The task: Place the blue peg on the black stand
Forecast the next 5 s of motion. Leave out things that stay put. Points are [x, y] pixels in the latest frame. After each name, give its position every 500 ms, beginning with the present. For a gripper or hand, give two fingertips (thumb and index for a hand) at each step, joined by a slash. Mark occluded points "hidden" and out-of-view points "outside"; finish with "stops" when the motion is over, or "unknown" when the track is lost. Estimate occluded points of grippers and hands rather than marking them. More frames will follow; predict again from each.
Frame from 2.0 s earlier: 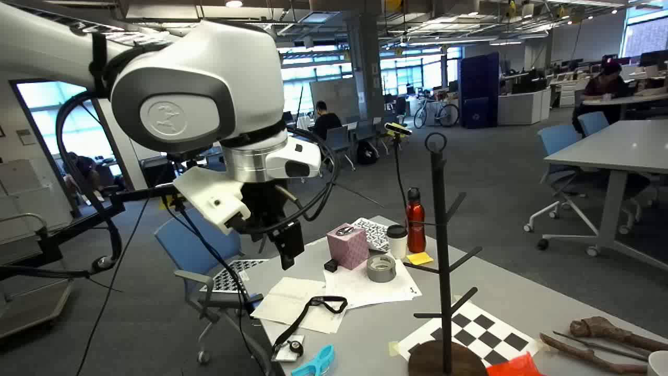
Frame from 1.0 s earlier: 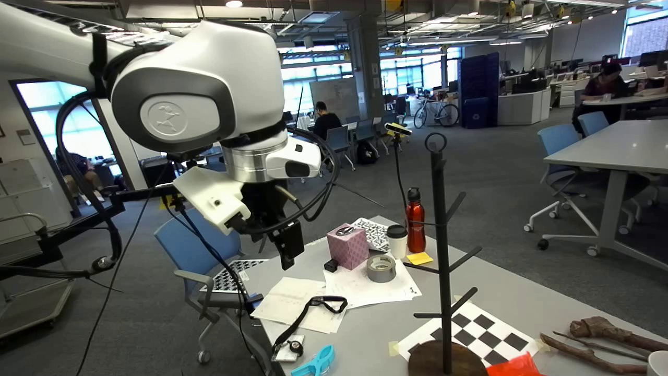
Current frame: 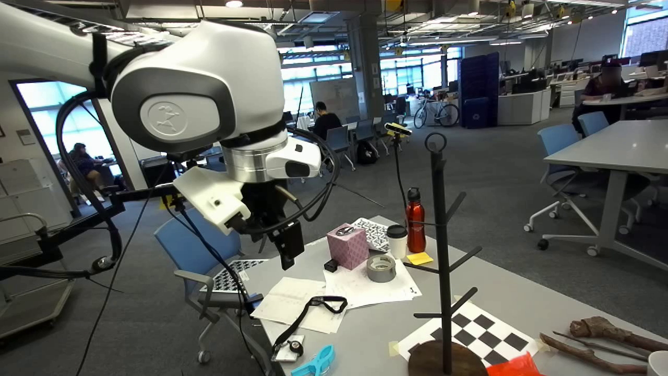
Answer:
gripper: [288, 267]/[260, 242] [288, 267]/[260, 242] [288, 267]/[260, 242] [298, 282]/[271, 256] [309, 308]/[282, 282] [315, 317]/[288, 293] [314, 321]/[287, 296] [309, 336]/[282, 312] [315, 340]/[287, 319] [321, 347]/[292, 328] [318, 348]/[289, 330]

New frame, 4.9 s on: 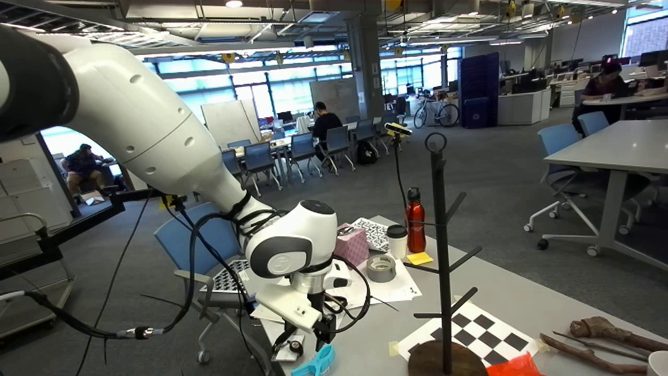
blue plastic peg: [314, 363] [314, 363] [314, 363] [314, 363] [314, 364] [313, 366] [314, 367] [312, 367] [307, 364] [300, 360] [294, 356]
gripper: [318, 348]/[289, 330] [326, 349]/[297, 333] [318, 363]/[291, 349] [325, 369]/[297, 357] [330, 374]/[302, 361] [335, 373]/[307, 361] [332, 372]/[314, 363] [331, 372]/[315, 363] [322, 366]/[305, 358] [313, 357]/[297, 350] [313, 358]/[296, 351]

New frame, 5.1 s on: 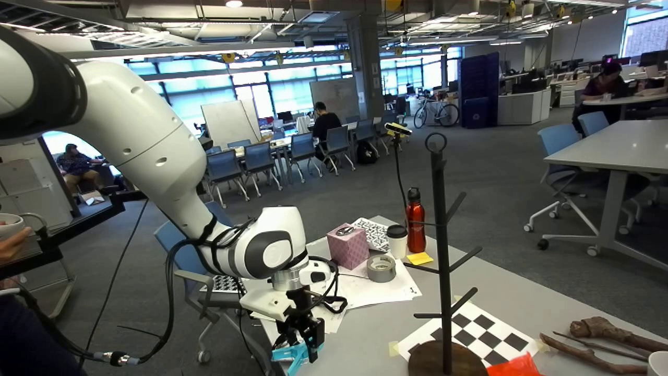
blue plastic peg: [293, 355] [290, 356] [273, 354] [272, 336] [276, 330] [285, 313] [301, 287] [302, 284] [305, 273] [309, 250] [314, 244]
gripper: [313, 358]/[296, 351] [310, 361]/[293, 353] [288, 359]/[271, 353] [290, 336]/[273, 335] [291, 335]/[273, 334] [304, 311]/[286, 313] [320, 286]/[303, 291] [321, 286]/[303, 290] [325, 272]/[307, 277] [330, 246]/[313, 249] [330, 245]/[313, 249]

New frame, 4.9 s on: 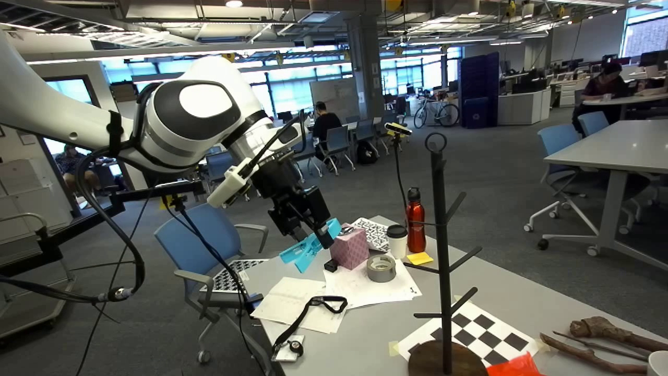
blue plastic peg: [310, 245] [325, 239] [332, 235] [339, 232] [344, 232] [358, 235] [368, 238] [370, 240] [374, 248] [380, 271] [377, 270]
human hand: outside outside outside outside outside outside outside [6, 278]/[20, 282] [19, 268]/[43, 268] [16, 268]/[38, 270] [4, 258]/[19, 262]
gripper: [330, 244]/[313, 248] [344, 238]/[327, 242] [361, 230]/[343, 232] [361, 230]/[343, 232] [363, 231]/[345, 234] [387, 232]/[365, 236] [393, 235]/[371, 239] [393, 236]/[371, 239] [398, 244]/[377, 249] [400, 269]/[382, 274] [398, 268]/[379, 273]

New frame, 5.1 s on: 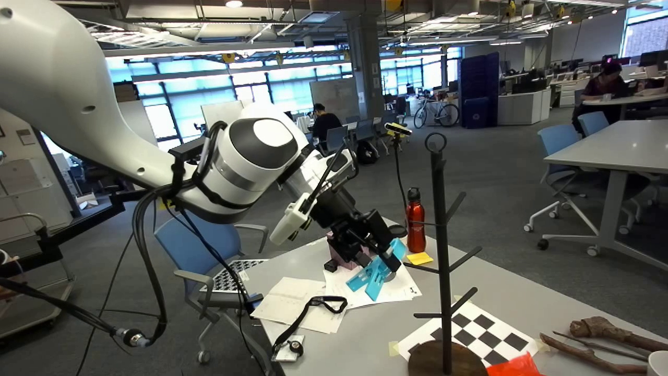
blue plastic peg: [377, 269] [368, 272] [365, 273] [369, 272] [375, 274] [378, 275] [380, 276] [382, 277] [383, 279] [392, 276] [394, 275]
human hand: [2, 257]/[17, 261] [15, 258]/[34, 266] [25, 256]/[46, 268] [32, 256]/[53, 265] [40, 263]/[61, 261] [43, 266]/[65, 261] [44, 267]/[66, 262] [50, 264]/[73, 260] [66, 260]/[86, 257] stops
gripper: [397, 267]/[378, 272] [387, 267]/[367, 272] [385, 272]/[365, 278] [391, 265]/[370, 273] [397, 269]/[376, 277] [399, 269]/[377, 277] [402, 271]/[380, 279] [404, 271]/[382, 280] [405, 274]/[383, 282] [413, 271]/[391, 280] [417, 270]/[394, 279]

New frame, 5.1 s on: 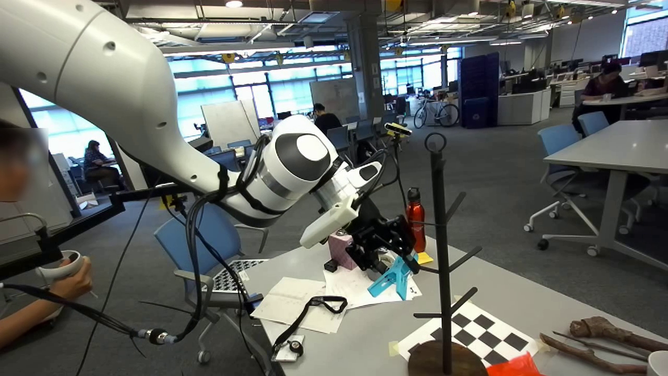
blue plastic peg: [395, 275] [406, 279] [417, 284] [426, 287] stops
human hand: [68, 260]/[89, 258] [62, 259]/[86, 256] [55, 258]/[84, 253] [46, 254]/[77, 250] [27, 242]/[55, 239] [7, 229]/[34, 228] [2, 227]/[21, 220] outside outside outside outside
gripper: [417, 270]/[394, 279] [418, 270]/[392, 280] [420, 266]/[385, 280] [417, 271]/[382, 283] [395, 270]/[362, 278] [370, 246]/[344, 254] [354, 218]/[334, 226] [345, 203]/[327, 212] stops

